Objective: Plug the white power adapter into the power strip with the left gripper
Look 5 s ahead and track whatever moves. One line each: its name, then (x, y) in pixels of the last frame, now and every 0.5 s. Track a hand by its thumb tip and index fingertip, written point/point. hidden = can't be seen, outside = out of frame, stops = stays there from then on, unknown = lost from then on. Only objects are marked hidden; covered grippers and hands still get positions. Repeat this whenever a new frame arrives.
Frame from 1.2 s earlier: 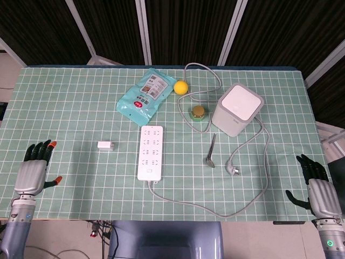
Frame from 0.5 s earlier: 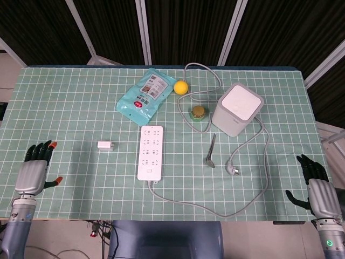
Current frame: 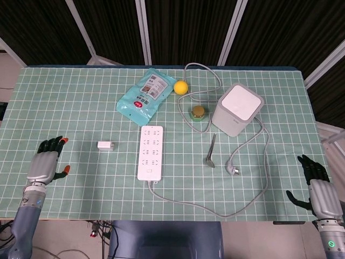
white power adapter: (106, 146) (106, 146) (106, 146) (109, 145) (113, 146) (116, 146) (118, 147) (118, 147) (118, 147) (119, 148) (121, 143)
left robot hand: (68, 167)/(67, 139) (86, 161)/(87, 142) (91, 160)/(92, 142) (99, 160)/(102, 142) (104, 160)/(107, 142) (106, 160)/(108, 141) (108, 159)/(110, 137) (112, 157)/(115, 134) (117, 154)/(120, 139) (120, 153)/(121, 142) (122, 147)/(124, 137)

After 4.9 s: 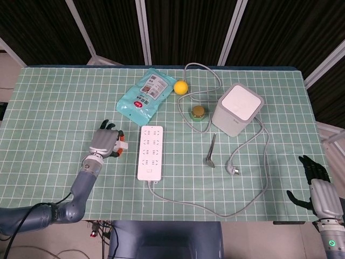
white power adapter: (120, 145) (126, 134) hidden hidden hidden hidden hidden hidden hidden hidden hidden
left robot hand: (121, 149)/(122, 139) (127, 139)/(130, 128) (139, 141)/(142, 131) (145, 140)/(149, 130) (147, 139)/(150, 130) (149, 140)/(152, 131) (150, 141)/(154, 132) stops

